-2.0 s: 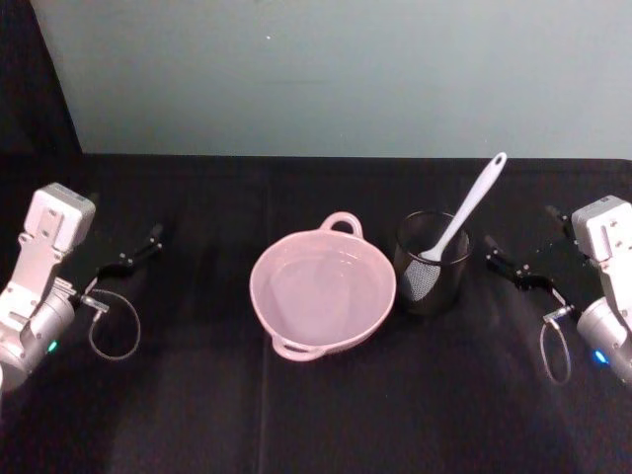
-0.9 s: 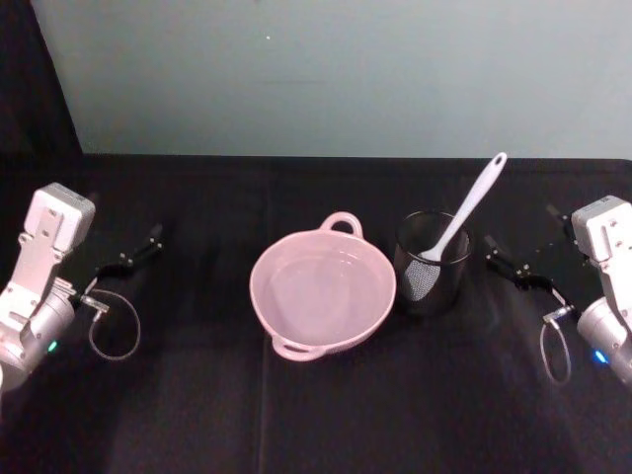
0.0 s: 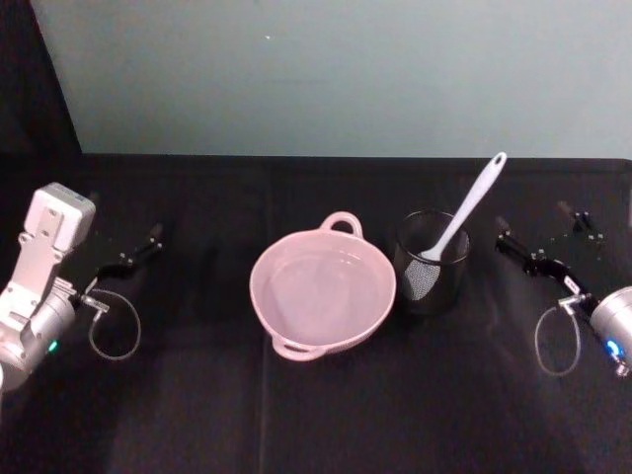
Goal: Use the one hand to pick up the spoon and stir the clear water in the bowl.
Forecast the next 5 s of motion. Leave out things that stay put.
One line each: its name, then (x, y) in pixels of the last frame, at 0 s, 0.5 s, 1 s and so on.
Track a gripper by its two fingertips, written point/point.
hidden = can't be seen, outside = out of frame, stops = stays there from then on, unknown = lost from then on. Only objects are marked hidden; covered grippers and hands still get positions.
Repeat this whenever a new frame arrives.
white spatula spoon: (452, 232) (452, 232) (452, 232) (452, 232) (451, 232) (454, 223) (457, 191) (458, 157) (458, 155) (445, 158) (378, 173)
robot's right gripper: (498, 225)/(556, 208) (473, 197)/(519, 197) (461, 162)/(492, 179) (459, 158)/(481, 170) (480, 163)/(486, 166) (482, 153)/(487, 154) (464, 117)/(470, 115) (453, 70)/(461, 68) (454, 73)/(461, 70) (454, 74)/(461, 71) (373, 86)/(380, 83)

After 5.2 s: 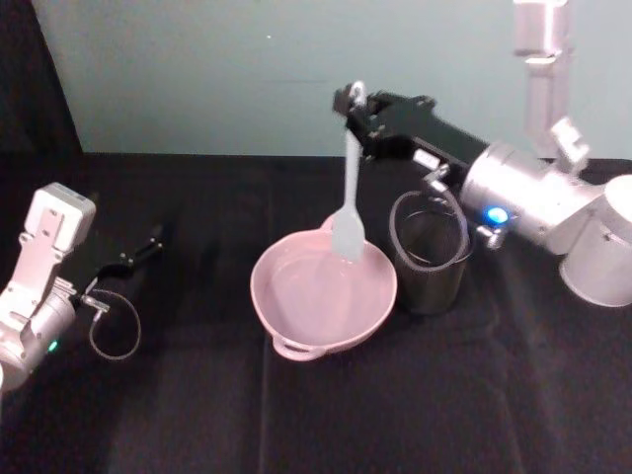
white spatula spoon: (352, 179) (332, 193) (313, 207) (293, 221) (339, 226) (339, 235) (308, 247) (300, 250) (327, 242) (354, 234) (314, 238)
robot's right gripper: (337, 101)/(343, 97) (300, 166)/(305, 161) (274, 182)/(279, 177) (278, 156)/(284, 152) (331, 153)/(338, 149) (339, 186)/(345, 182) (288, 204)/(293, 199) (258, 174)/(264, 170) (306, 147)/(312, 144) (339, 166)/(345, 162) (300, 178)/(306, 174)

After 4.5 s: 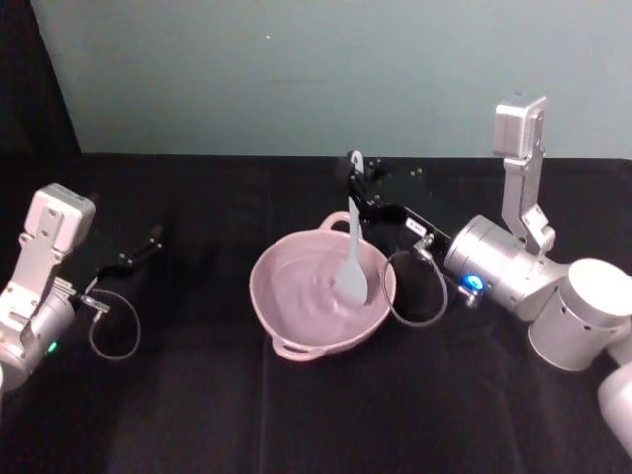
white spatula spoon: (354, 234) (314, 238) (310, 230) (330, 214) (345, 224) (314, 244) (284, 239) (317, 222) (346, 213) (330, 234) (298, 241)
robot's right gripper: (339, 166)/(345, 162) (300, 178)/(306, 174) (266, 154)/(272, 151) (301, 135)/(306, 131) (336, 157)/(342, 154) (295, 185)/(300, 180) (246, 170)/(252, 166) (283, 139)/(289, 136) (333, 145)/(339, 141) (326, 169)/(332, 165) (267, 176)/(273, 172)

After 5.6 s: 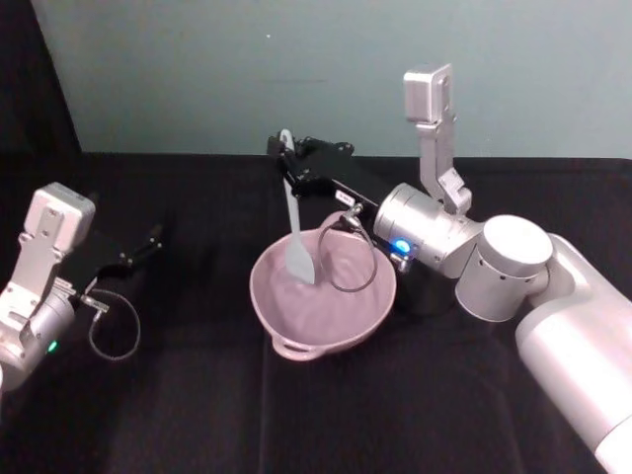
white spatula spoon: (293, 213) (338, 210) (331, 243) (312, 230) (307, 218) (339, 215) (310, 230) (280, 245) (295, 215) (325, 221) (318, 236)
robot's right gripper: (270, 146)/(276, 142) (321, 143)/(327, 140) (313, 176)/(319, 172) (268, 177)/(274, 172) (285, 148)/(291, 144) (335, 151)/(341, 148) (308, 180)/(315, 176) (255, 180)/(261, 176) (267, 146)/(273, 142) (321, 150)/(327, 146) (289, 172)/(295, 168)

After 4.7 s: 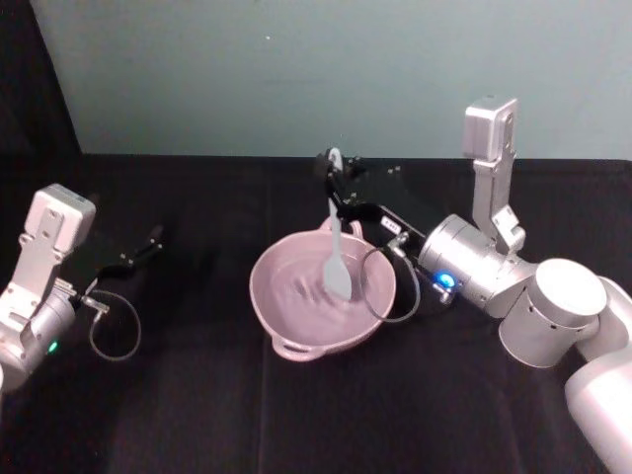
white spatula spoon: (336, 230) (306, 240) (319, 206) (382, 200) (446, 194) (467, 204) (460, 226) (454, 238) stops
robot's right gripper: (318, 161)/(325, 158) (286, 172)/(292, 168) (304, 132)/(310, 128) (420, 58)/(428, 54) (486, 93)/(493, 92) (500, 144)/(504, 145) (498, 156)/(502, 158) (491, 162)/(495, 164) (483, 162)/(499, 171) (490, 179)/(519, 192) (511, 237)/(560, 240)

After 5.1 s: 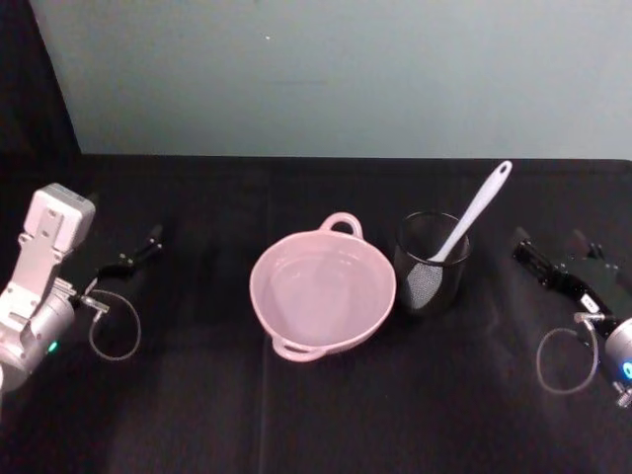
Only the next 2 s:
robot's right gripper: (515, 236)/(569, 236) (502, 221)/(564, 201) (487, 226)/(545, 204) stops

